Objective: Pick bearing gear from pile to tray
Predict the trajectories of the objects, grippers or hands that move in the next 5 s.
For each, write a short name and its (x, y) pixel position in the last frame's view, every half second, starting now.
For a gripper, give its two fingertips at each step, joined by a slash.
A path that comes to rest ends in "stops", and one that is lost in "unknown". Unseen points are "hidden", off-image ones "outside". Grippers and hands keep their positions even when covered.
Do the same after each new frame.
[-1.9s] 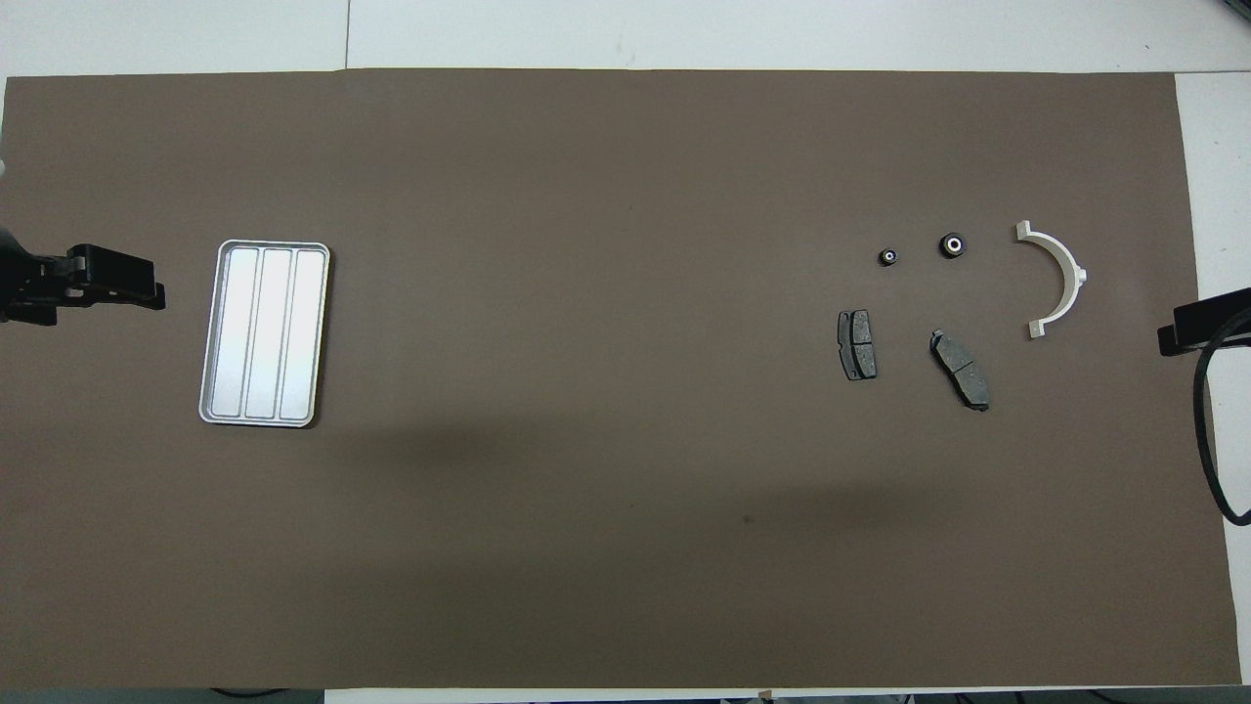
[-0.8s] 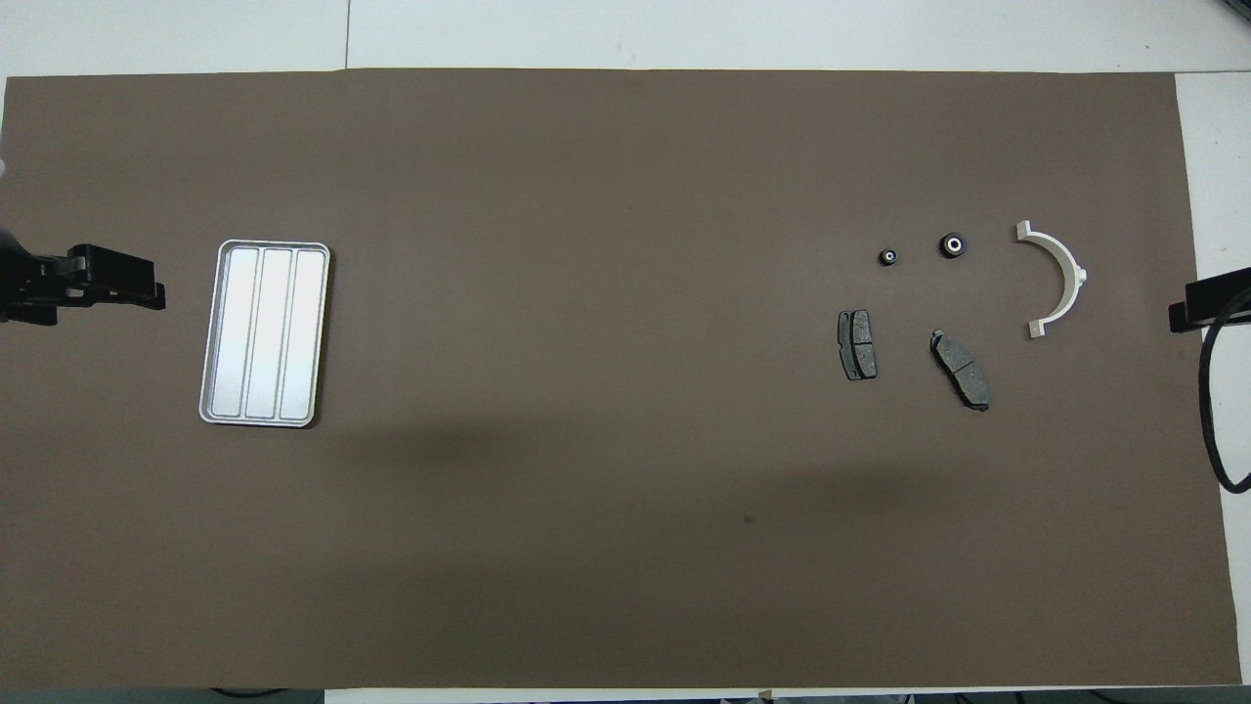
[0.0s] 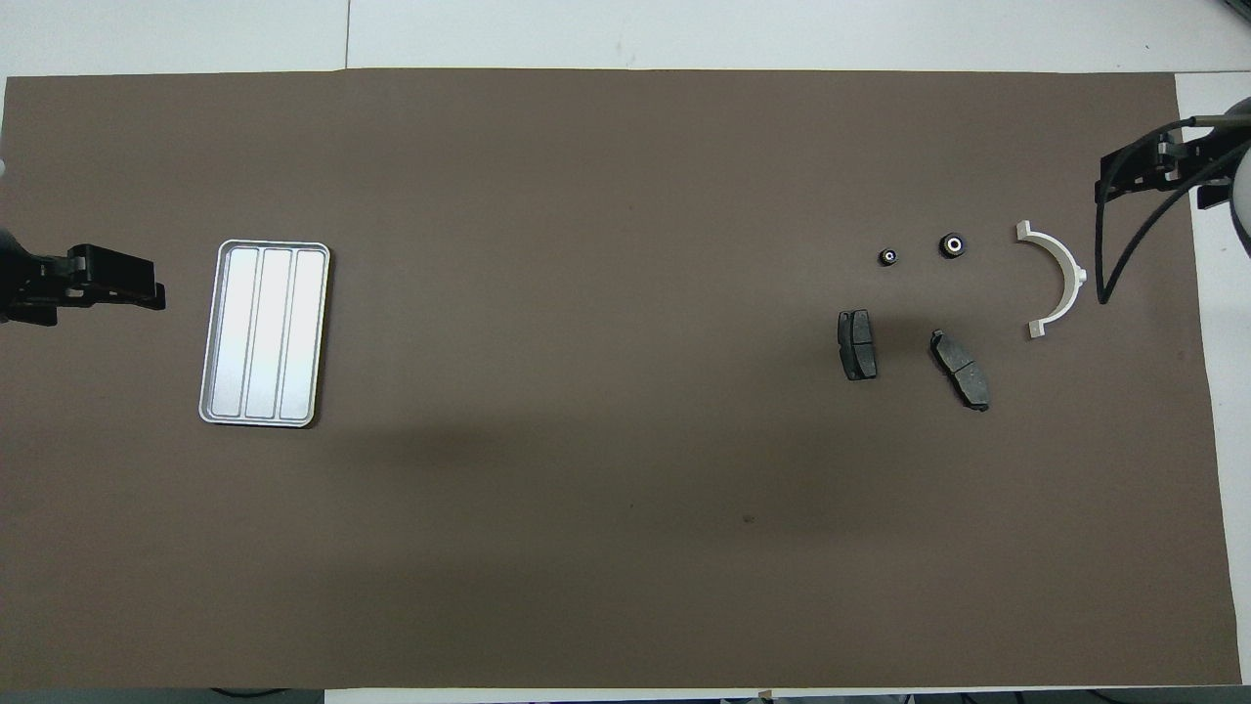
robot's right gripper: (1192, 186)/(1096, 183) (1084, 167)/(1005, 166) (1036, 172)/(962, 174) (1014, 197)/(944, 199) (1003, 218)/(934, 220) (996, 231)/(929, 233) (994, 236)/(928, 238) (984, 239)/(934, 240) (970, 241)/(945, 241) (973, 233)/(948, 234) (970, 181)/(940, 182)

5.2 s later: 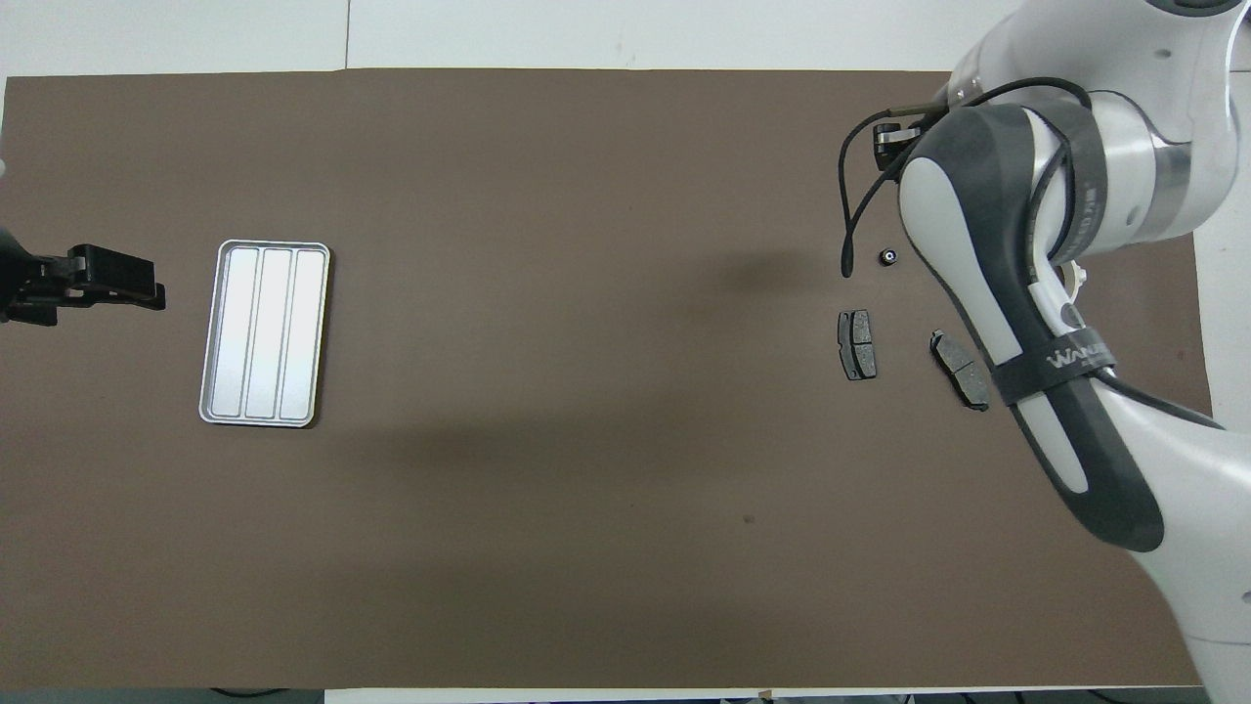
robot's left gripper: (151, 295)/(48, 311) (153, 296)/(49, 311) (195, 298)/(92, 310) (238, 328)/(140, 349) (276, 344)/(187, 375) (273, 345)/(186, 379) (291, 320)/(211, 359) (317, 290)/(240, 329) (366, 262)/(292, 301) (471, 240)/(405, 280) (579, 267)/(517, 305)
robot's right gripper: (922, 168)/(891, 169) (764, 189)/(732, 195) (646, 250)/(617, 259) (636, 283)/(610, 292) (644, 306)/(620, 314) (633, 317)/(610, 325) (630, 323)/(606, 331) (641, 314)/(591, 333) (671, 275)/(600, 297) (960, 180)/(865, 185) (1061, 163)/(972, 160)

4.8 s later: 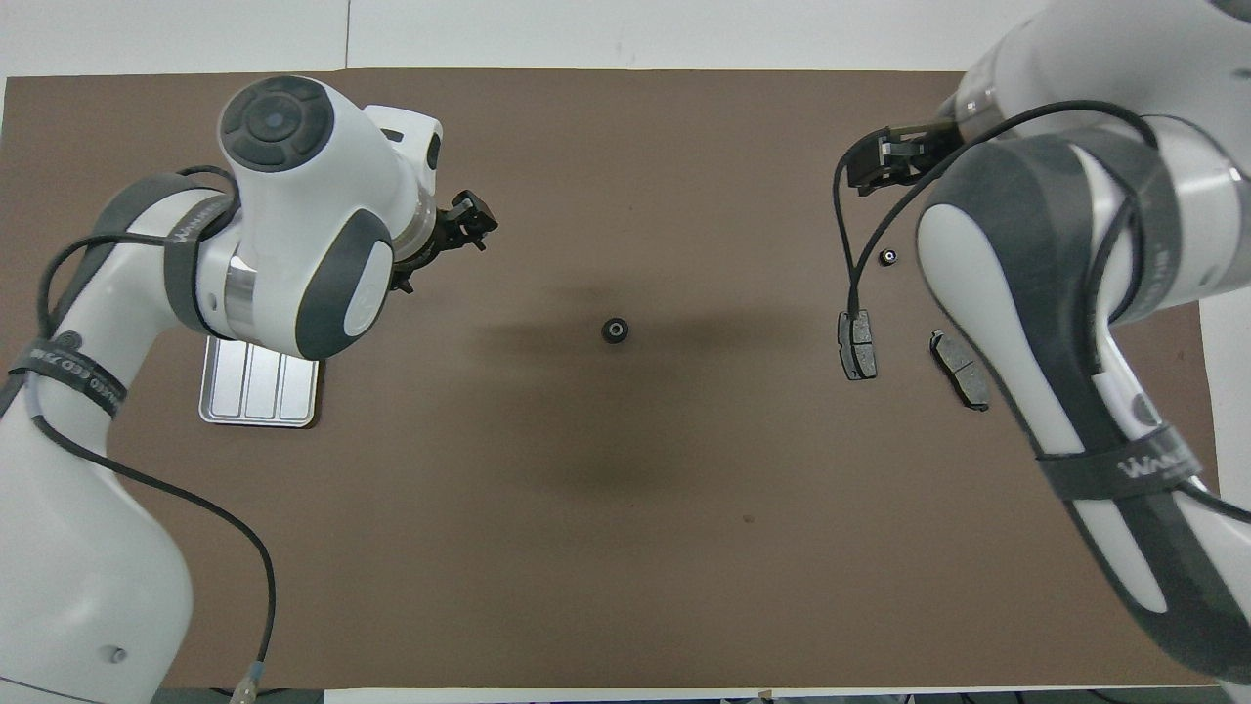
larger black bearing gear: (614, 330) (614, 330) (614, 330) (614, 330) hidden hidden hidden hidden (491, 291) (356, 299) (290, 324)
robot's left gripper: (533, 250)/(470, 290) (607, 269)/(546, 307) (635, 287)/(576, 321) (630, 295)/(573, 328) (634, 306)/(583, 336) (626, 311)/(592, 331) (623, 317)/(602, 330) (600, 315)/(579, 328) (488, 277)/(465, 291) (330, 300)/(303, 310) (284, 318)/(258, 324)
robot's right gripper: (1053, 162)/(959, 162) (1036, 161)/(953, 158) (971, 206)/(901, 204) (955, 234)/(891, 232) (939, 231)/(876, 231) (930, 234)/(870, 233) (923, 238)/(864, 238) (911, 243)/(863, 243) (906, 243)/(865, 244) (889, 242)/(888, 242) (883, 237)/(882, 237)

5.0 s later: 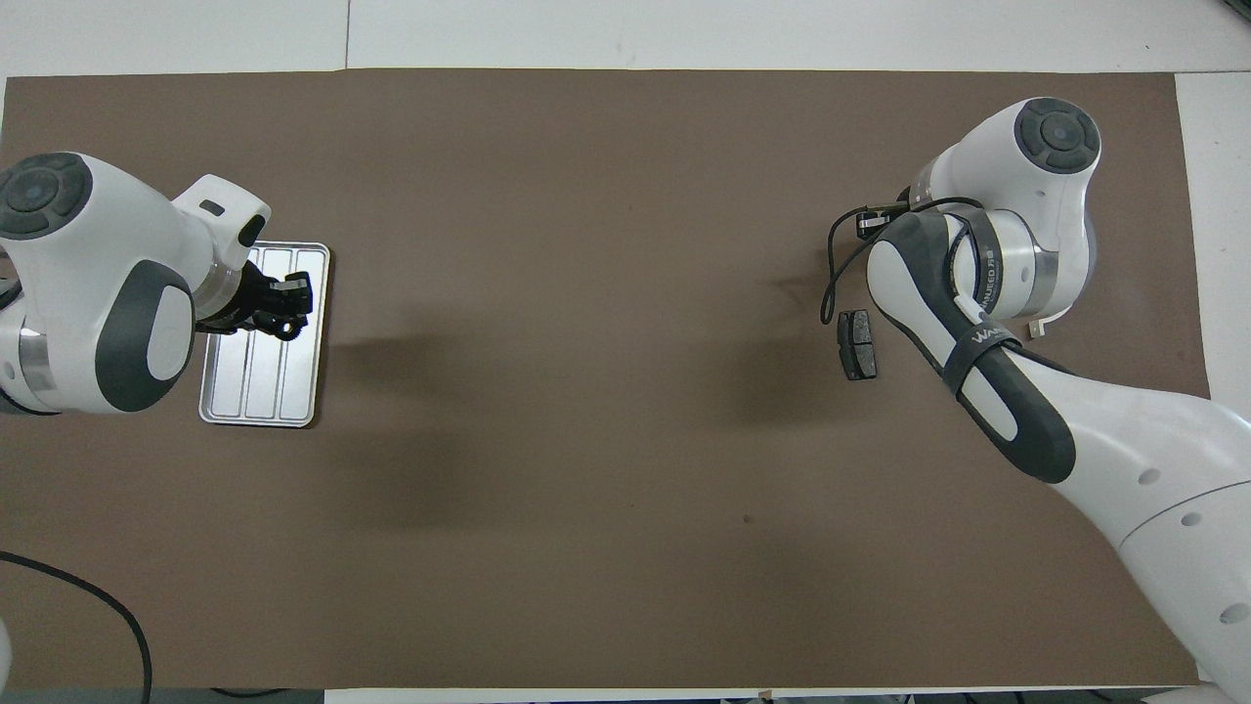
larger black bearing gear: (285, 327) (268, 350) (269, 361) (272, 366) stops
robot's left gripper: (282, 319)/(255, 325) (270, 339)/(244, 345) (277, 347)/(252, 353) (281, 354)/(256, 360) (282, 359)/(257, 365) (287, 356)/(249, 365) (279, 312)/(214, 329) (284, 291)/(220, 314) (319, 284)/(252, 313) (324, 278)/(257, 308) (332, 276)/(266, 307)
robot's right gripper: (883, 236)/(882, 236) (913, 233)/(867, 235) (914, 236)/(859, 239) (907, 251)/(859, 254) (906, 253)/(860, 256) (895, 255)/(875, 256) (891, 254)/(875, 255) (887, 208)/(868, 210) (762, 211)/(742, 215) (668, 260)/(649, 266) (624, 282)/(607, 287)

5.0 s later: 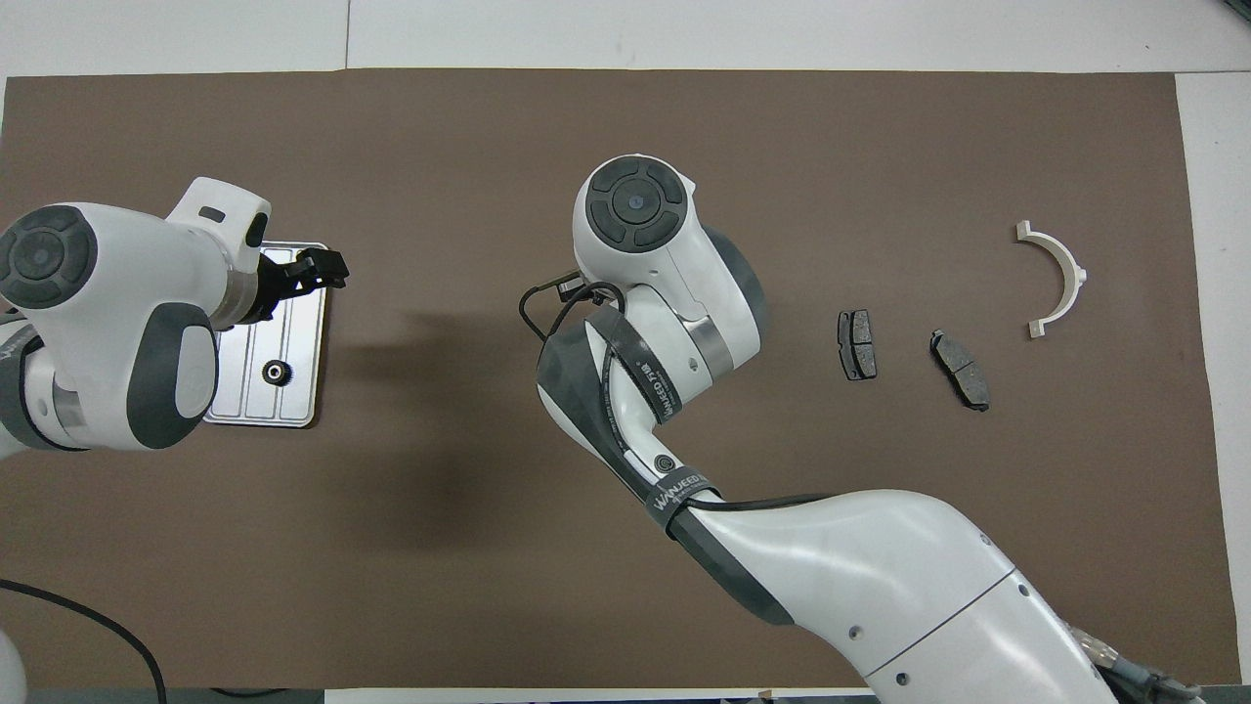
robot's left gripper: (333, 276)/(266, 307) (366, 263)/(299, 296) (383, 271)/(317, 306) (406, 265)/(340, 298) (425, 220)/(363, 260) (510, 218)/(449, 258) (613, 245)/(554, 281) (630, 264)/(577, 294) (638, 269)/(590, 297) (645, 290)/(597, 315) (644, 296)/(605, 317)
robot's right gripper: (625, 282)/(608, 288) (634, 299)/(618, 304) (635, 304)/(620, 309) (642, 299)/(611, 309) (657, 277)/(595, 292) (835, 204)/(751, 211) (1021, 178)/(928, 182) (1097, 177)/(1002, 175) (1195, 199)/(1090, 190) outside/(1160, 218) (1245, 292)/(1129, 282)

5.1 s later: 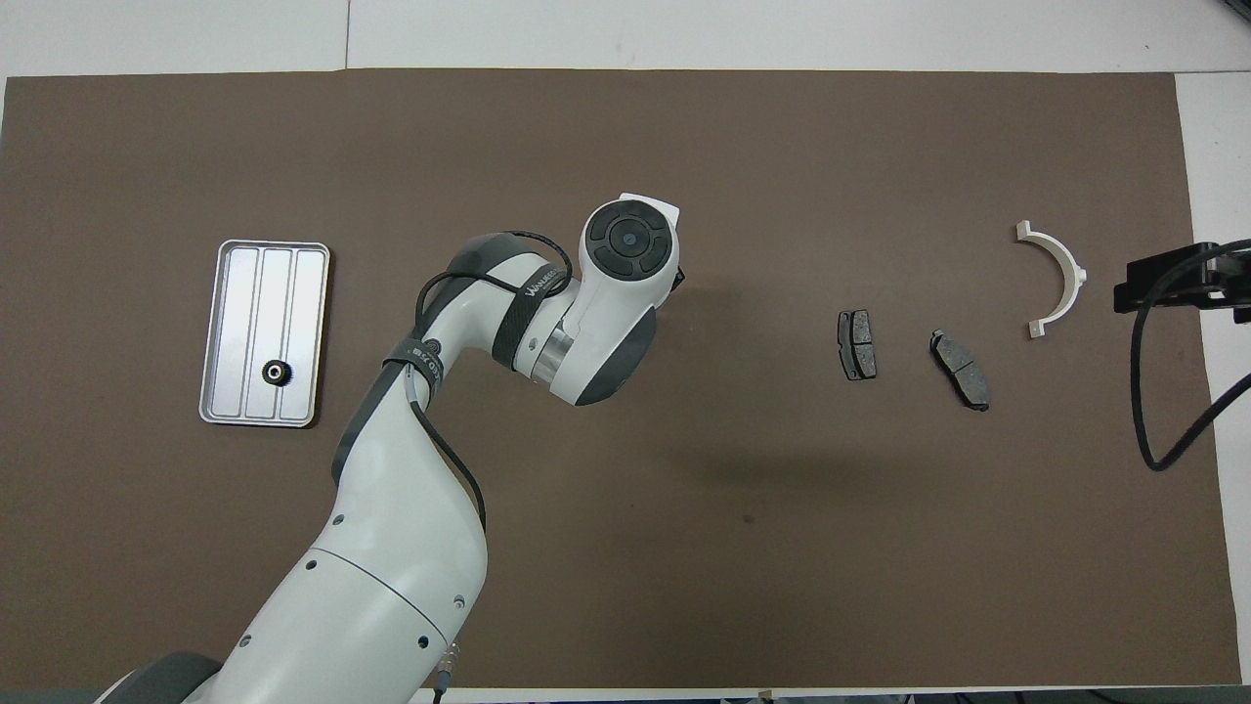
smaller black bearing gear: hidden hidden hidden (420, 272) (319, 282) (269, 291) (254, 300) stops
robot's left gripper: (643, 296)/(606, 316) (627, 304)/(612, 313) (575, 288)/(560, 297) (424, 262)/(407, 271) (285, 263)/(267, 270) (257, 284)/(240, 291) (260, 294)/(243, 300) (262, 276)/(208, 296) (183, 286)/(100, 319) (70, 334)/outside (99, 316)/outside
robot's right gripper: (1238, 310)/(1124, 300) outside/(1137, 316) (1249, 329)/(1136, 319) (1249, 331)/(1136, 321) (1249, 336)/(1137, 326) outside/(1139, 332) stops

